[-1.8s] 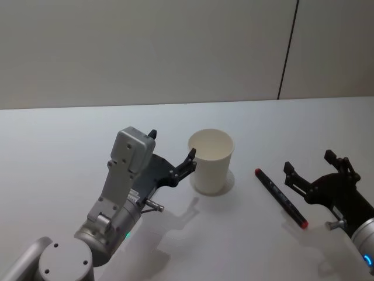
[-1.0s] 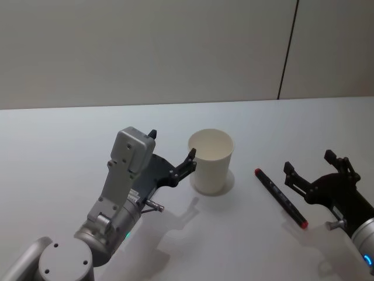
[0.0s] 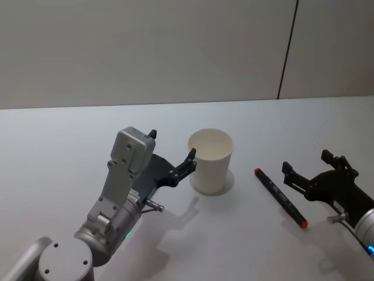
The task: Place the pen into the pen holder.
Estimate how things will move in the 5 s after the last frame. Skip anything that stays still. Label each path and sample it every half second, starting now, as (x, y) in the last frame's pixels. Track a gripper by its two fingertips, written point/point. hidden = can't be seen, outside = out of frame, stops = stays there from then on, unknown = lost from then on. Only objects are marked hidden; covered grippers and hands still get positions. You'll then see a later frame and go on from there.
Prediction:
robot's right gripper: (285, 167)/(323, 155) (281, 171)/(316, 158) (276, 177)/(308, 163) (269, 181)/(298, 169) (262, 182)/(290, 169) (257, 180)/(285, 166) (251, 182)/(278, 166) (249, 183)/(275, 166) (249, 183)/(275, 166) (247, 185)/(272, 168) (250, 183)/(266, 172)

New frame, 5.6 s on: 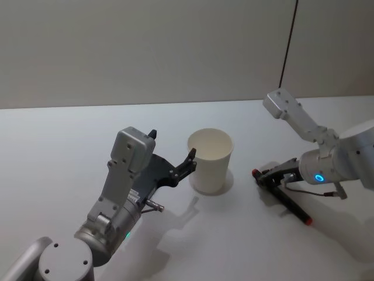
black marker with red ends: (282, 197) (282, 187) (282, 178) (284, 163) (287, 147) (286, 133) (275, 128) (265, 123) (256, 117) (247, 112) (238, 111)
robot's right gripper: (260, 181)/(264, 178) (262, 177)/(266, 174) (261, 162)/(266, 159) (264, 142)/(269, 138) (270, 124)/(276, 120) (274, 108)/(281, 104) (267, 102)/(274, 99) (257, 100)/(264, 97) (248, 95)/(255, 92) (238, 91)/(245, 87) (228, 92)/(235, 88)

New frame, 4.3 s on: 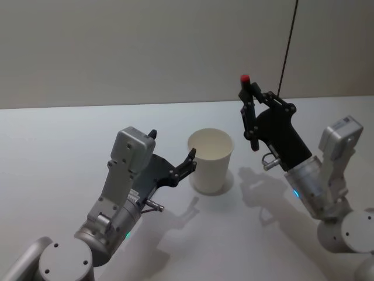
black marker with red ends: (250, 113) (242, 112) (233, 110) (227, 109) (230, 105) (230, 105) (227, 107) (220, 108) (212, 108) (203, 108) (205, 129)
white paper cup: (210, 161) (208, 161) (206, 161) (205, 161) stops
robot's right gripper: (243, 91)/(250, 88) (232, 91)/(239, 88) (223, 92)/(230, 88) (220, 88)/(226, 84) (223, 83)/(230, 79) (224, 86)/(231, 81) (220, 88)/(227, 83) (212, 90)/(219, 85) (203, 90)/(210, 85) (192, 90)/(199, 85) (182, 92)/(199, 79)

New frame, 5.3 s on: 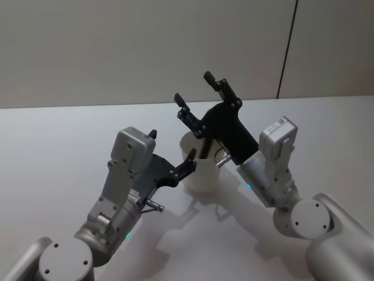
black marker with red ends: (207, 144) (212, 151) (203, 148) stops
robot's left gripper: (154, 135)/(191, 154) (153, 135)/(191, 154) (154, 135)/(191, 154) (154, 135)/(191, 154) (154, 135)/(191, 154) (154, 135)/(191, 154) (154, 135)/(191, 154) (154, 135)/(191, 154) (154, 135)/(191, 154) (153, 136)/(190, 154) (146, 140)/(184, 157)
robot's right gripper: (177, 96)/(204, 76) (183, 100)/(220, 74) (210, 98)/(249, 75) (245, 99)/(285, 79) (276, 107)/(316, 89) (293, 125)/(334, 107) (300, 139)/(340, 122) (303, 144)/(344, 127) stops

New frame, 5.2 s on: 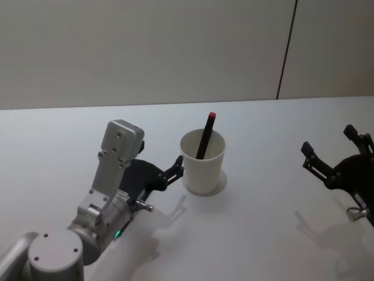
black and silver ballpoint pen: (135, 210) (135, 210) (135, 210) (135, 210) (135, 210) (135, 210) (135, 210) (134, 209) (133, 209) (134, 210) (132, 201)
robot's left gripper: (141, 146)/(178, 162) (126, 164)/(162, 178) (111, 177)/(147, 191) (101, 188)/(138, 202) (108, 199)/(143, 214) (112, 205)/(147, 220) (109, 205)/(143, 219) (113, 208)/(134, 217) (120, 219)/(126, 222) (122, 222)/(128, 224) (120, 211)/(126, 213)

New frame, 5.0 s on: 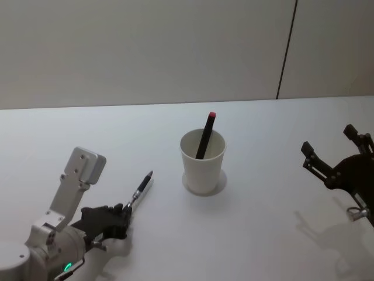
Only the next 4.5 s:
black and silver ballpoint pen: (132, 201) (128, 184) (128, 173) (137, 168) (157, 167) (180, 168) (204, 168) (216, 168) (220, 167) (225, 166)
robot's left gripper: (120, 211)/(126, 213) (115, 194)/(121, 197) (113, 183)/(119, 187) (121, 178)/(127, 183) (141, 179)/(147, 185) (167, 180)/(172, 186) (190, 177)/(195, 184) (203, 176)/(207, 182) (207, 175)/(211, 181) (208, 175)/(213, 181)

